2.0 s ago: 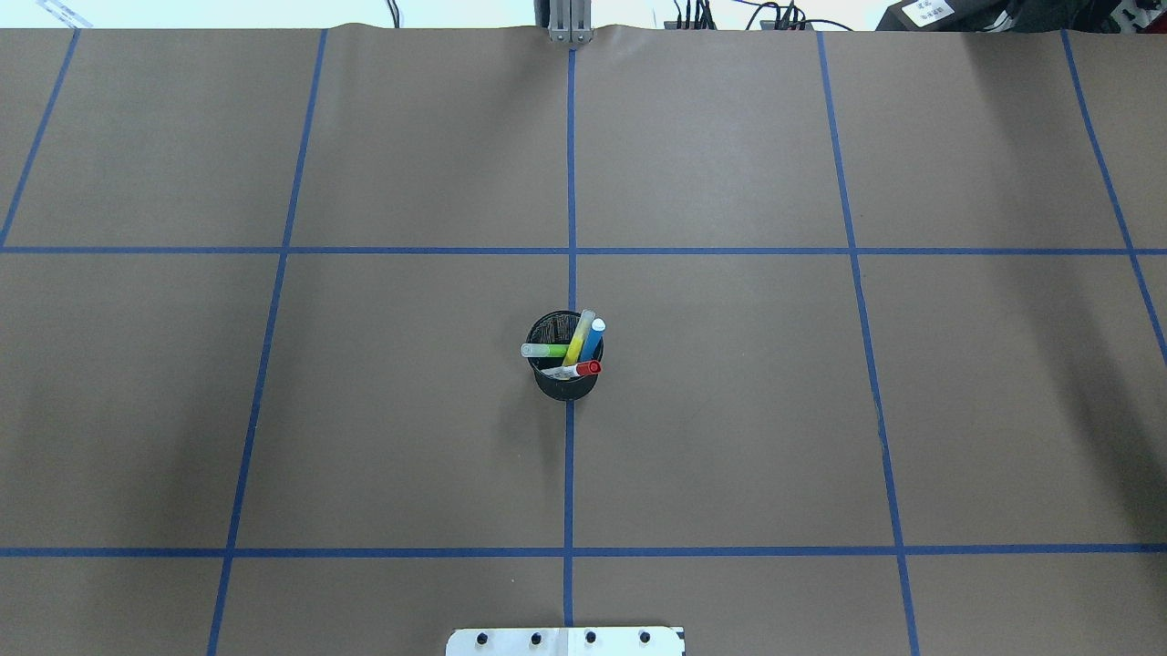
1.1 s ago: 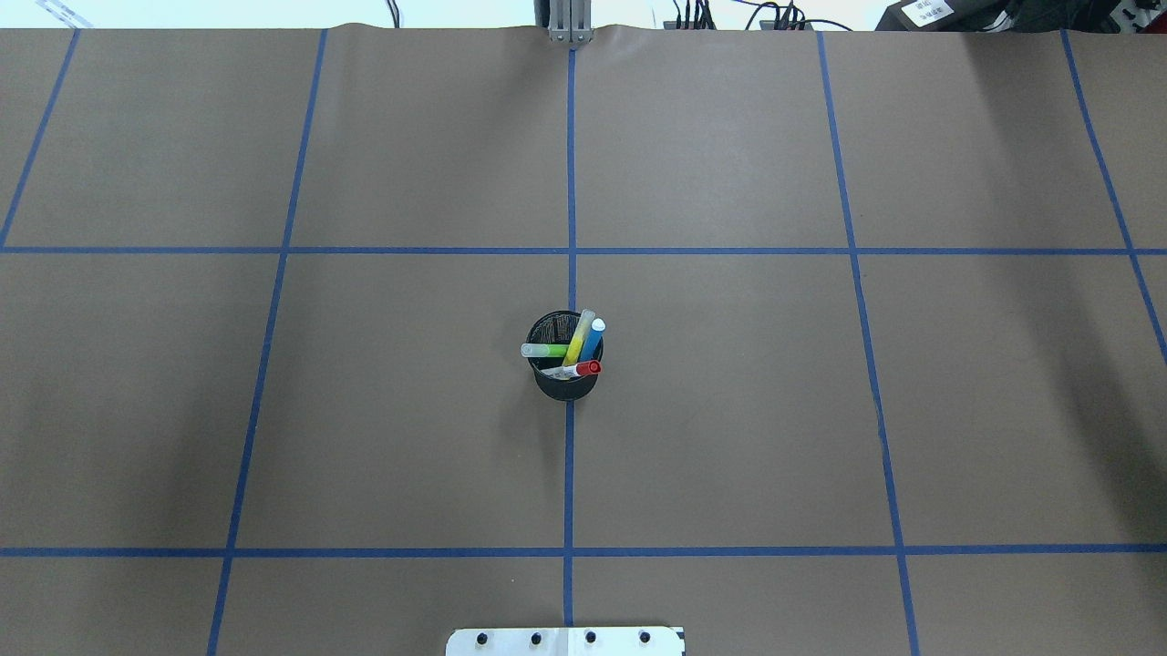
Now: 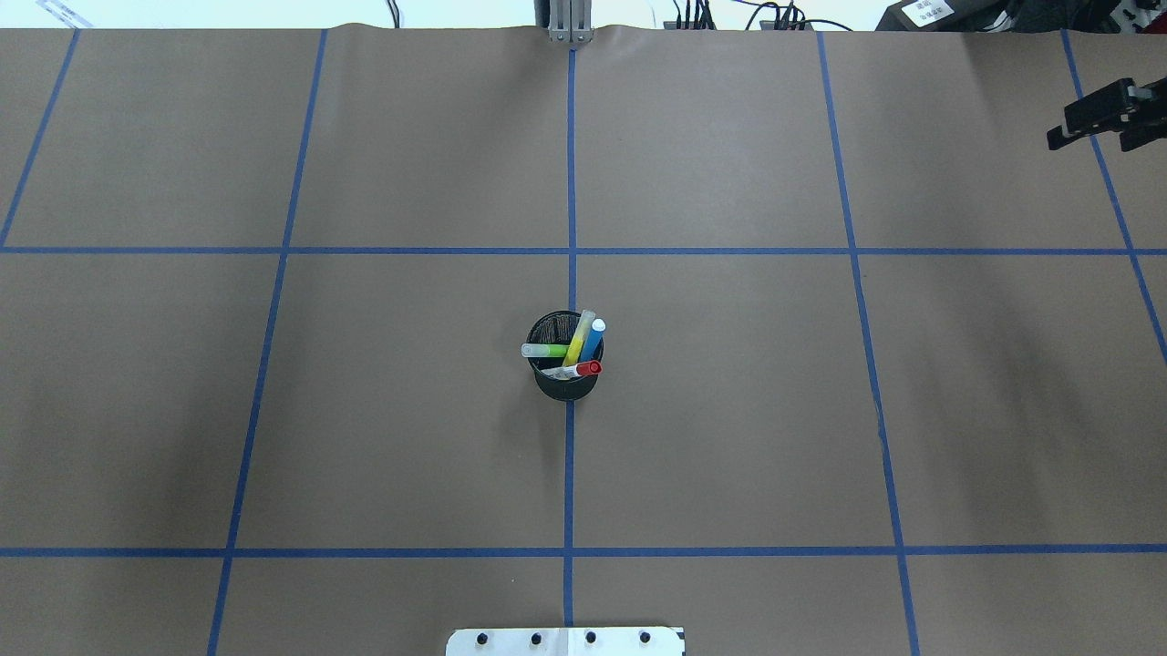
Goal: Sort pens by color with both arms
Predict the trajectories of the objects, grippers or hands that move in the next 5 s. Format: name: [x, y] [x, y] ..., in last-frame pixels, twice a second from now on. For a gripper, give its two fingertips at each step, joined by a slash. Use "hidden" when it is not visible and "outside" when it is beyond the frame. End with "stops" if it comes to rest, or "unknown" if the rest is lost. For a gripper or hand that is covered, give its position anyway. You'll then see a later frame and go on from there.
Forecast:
robot's right gripper: [1009, 145]/[1076, 145] [841, 151]/[910, 154] [720, 174]/[792, 186] [633, 229]/[709, 241] [596, 270]/[675, 280] [574, 275]/[655, 282] [569, 295]/[648, 296] [573, 311]/[648, 307] [576, 325]/[642, 318] [577, 314]/[639, 306] [574, 312]/[632, 303]

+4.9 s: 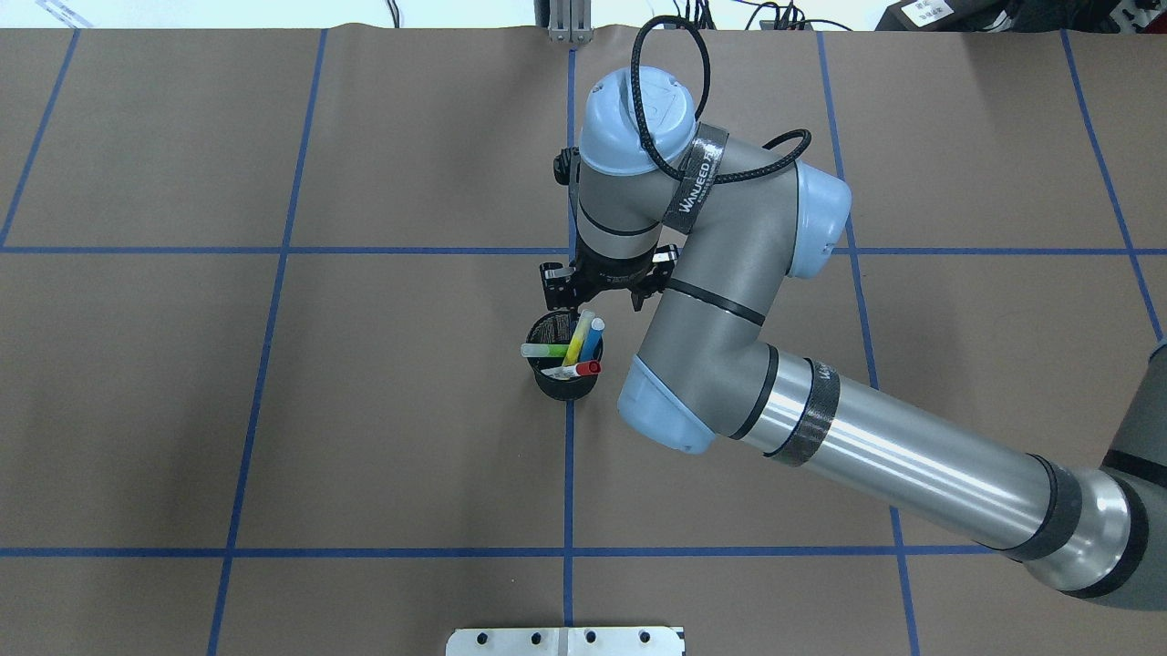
robot's right gripper: [574, 312]/[632, 303] [575, 319]/[629, 306] [577, 324]/[621, 309] [578, 323]/[615, 309] [583, 326]/[615, 314] [582, 334]/[611, 323] [577, 335]/[601, 325] [577, 335]/[598, 327] [581, 334]/[594, 328] [575, 340]/[588, 335] [576, 319]/[590, 314]

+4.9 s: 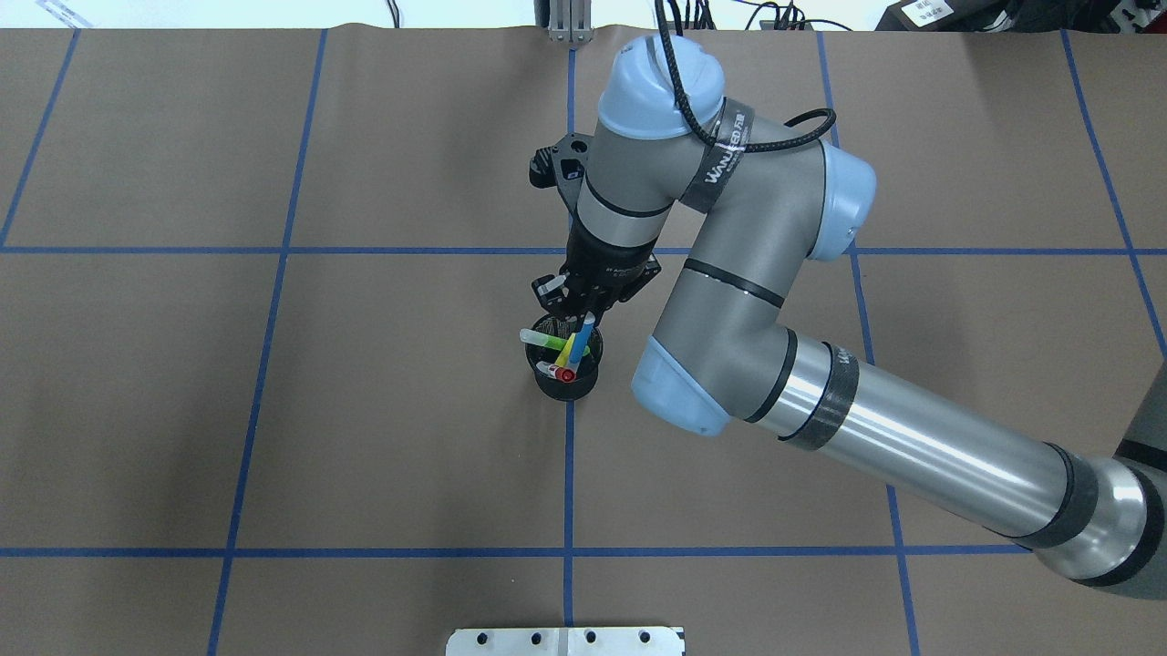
blue pen: [580, 344] [596, 291] [617, 245] [641, 195] [667, 139] hidden hidden hidden [671, 230] stops
robot's right gripper: [574, 324]/[588, 320] [593, 266]/[608, 262] [610, 220]/[625, 218] [650, 167]/[665, 165] [672, 117]/[688, 117] [669, 116]/[684, 116] [683, 133]/[698, 133] [679, 145]/[693, 145] [669, 158]/[695, 157] [647, 159]/[716, 155] [704, 151]/[777, 142]

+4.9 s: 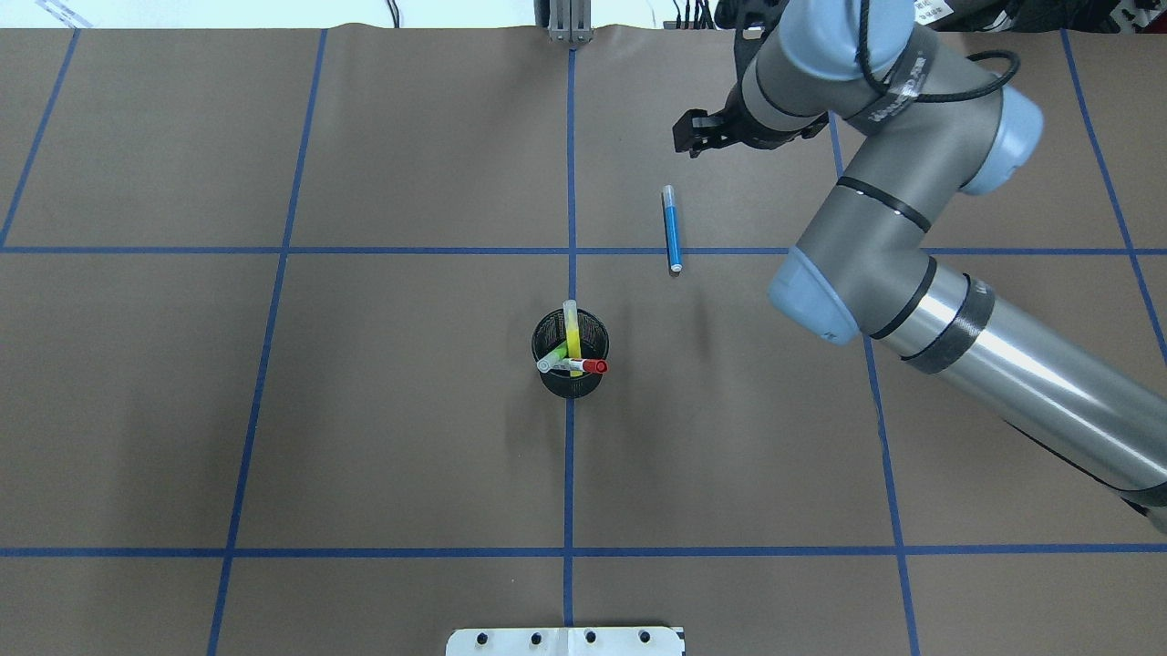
robot's left gripper: outside outside [70, 201]/[156, 156] [270, 251]/[353, 198] [404, 212]/[482, 168] [477, 254]/[550, 219] [515, 327]/[585, 297] [539, 350]/[605, 321] [552, 351]/[615, 323] [565, 371]/[624, 344] [573, 381]/[620, 359]
robot's right gripper: [695, 149]/[768, 142] [741, 166]/[813, 155] [742, 173]/[813, 164] [743, 173]/[815, 165] [741, 174]/[812, 165] stops

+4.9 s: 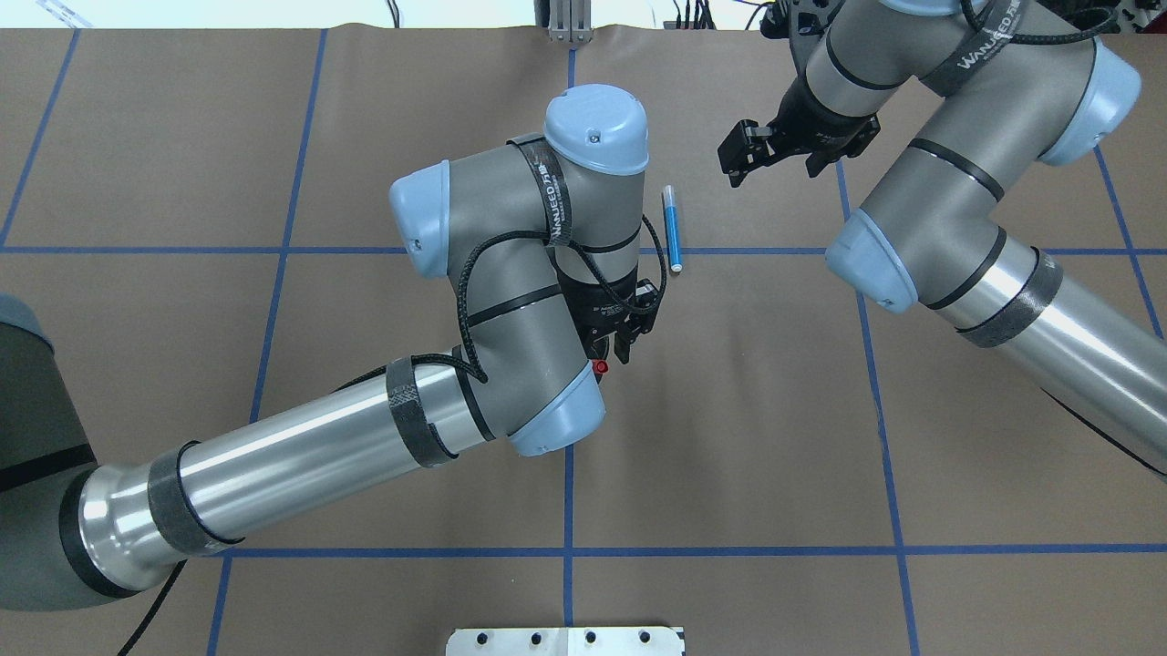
white marker with red cap: [578, 366] [578, 366] [578, 366] [573, 368] [566, 371] [563, 372] [565, 372] [573, 368] [585, 361] [586, 332] [586, 257]
robot's left gripper: [573, 380]/[621, 358] [573, 381]/[613, 362] [571, 380]/[608, 363] [563, 382]/[596, 367] [564, 383]/[588, 371] [568, 382]/[582, 375] [569, 382]/[582, 376] [568, 387]/[582, 381] [580, 385]/[596, 378] [581, 341]/[597, 335] [584, 256]/[600, 252]

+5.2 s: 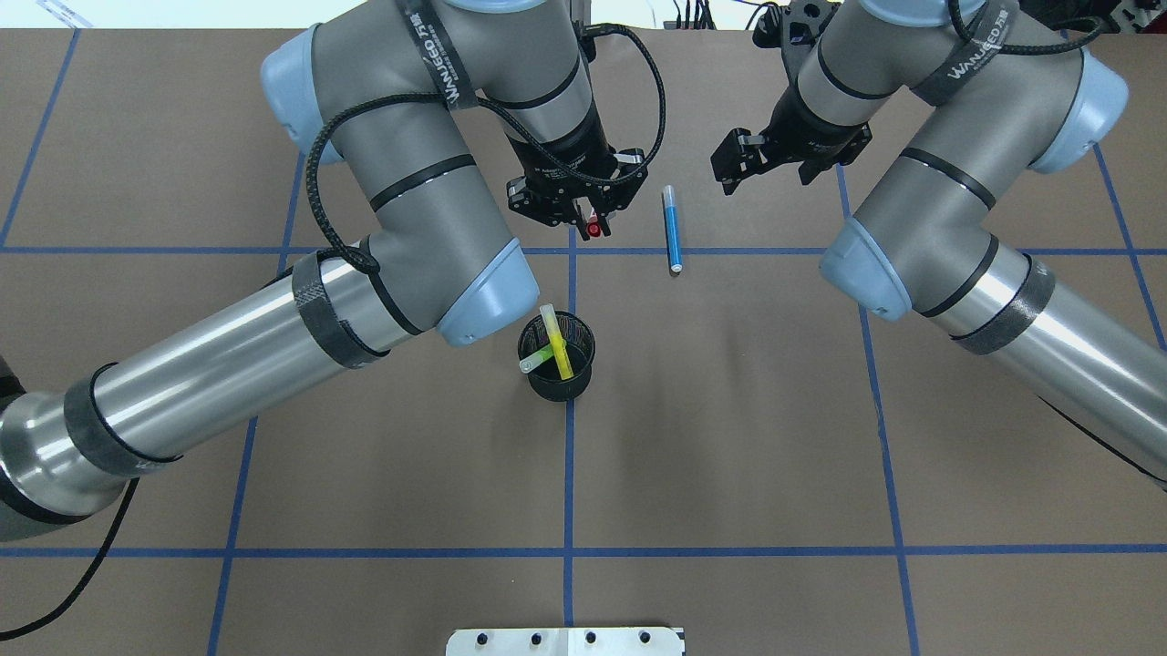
white marker with red cap: [587, 217] [574, 185] [593, 173] [605, 192] [633, 239] [628, 239] [623, 239] [618, 239] [618, 239] [618, 239] hidden
robot's left gripper: [588, 232]/[604, 228] [578, 196]/[592, 193] [591, 184]/[604, 182] [598, 198]/[614, 196] [594, 206]/[629, 201] [563, 185]/[604, 182] [472, 183]/[513, 182] [404, 184]/[445, 186] [367, 178]/[407, 179] [330, 178]/[369, 181] [310, 184]/[350, 187]
robot's right gripper: [728, 187]/[798, 178] [729, 188]/[799, 179] [727, 189]/[798, 180] [726, 187]/[797, 179] [728, 183]/[799, 176] [707, 175]/[779, 171] [645, 184]/[720, 191] [595, 215]/[669, 241] [571, 257]/[637, 302] [543, 289]/[606, 338] [511, 309]/[569, 355]

